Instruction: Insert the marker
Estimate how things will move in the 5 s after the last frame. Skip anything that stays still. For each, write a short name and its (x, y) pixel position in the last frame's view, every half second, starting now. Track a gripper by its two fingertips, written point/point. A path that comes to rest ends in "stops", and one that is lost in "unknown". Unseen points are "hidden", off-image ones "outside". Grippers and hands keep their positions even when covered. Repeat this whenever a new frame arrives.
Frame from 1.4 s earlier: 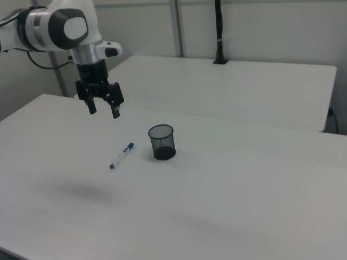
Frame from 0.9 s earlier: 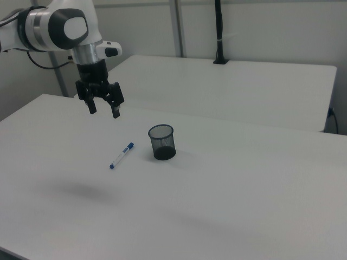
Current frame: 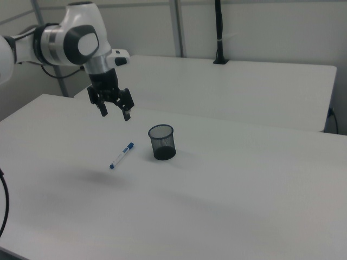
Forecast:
blue and white marker: (122, 155) (122, 155) (122, 155) (122, 155) (124, 147) (131, 138) (147, 129) (163, 121) (167, 123) (165, 132) (164, 138)
gripper: (127, 119)/(106, 115) (130, 132)/(110, 128) (136, 142)/(118, 137) (135, 149)/(124, 147) (132, 146)/(129, 145) (141, 119)/(138, 118) (159, 103)/(156, 101) (178, 105)/(175, 104) (178, 110)/(175, 109) (177, 112)/(168, 107) (156, 110)/(141, 105)

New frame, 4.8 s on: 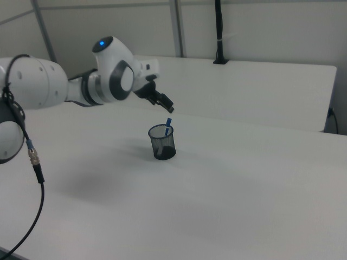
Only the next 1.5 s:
gripper: (171, 111)/(155, 104) (142, 109)/(126, 105) (127, 108)/(105, 104) (128, 109)/(105, 106)

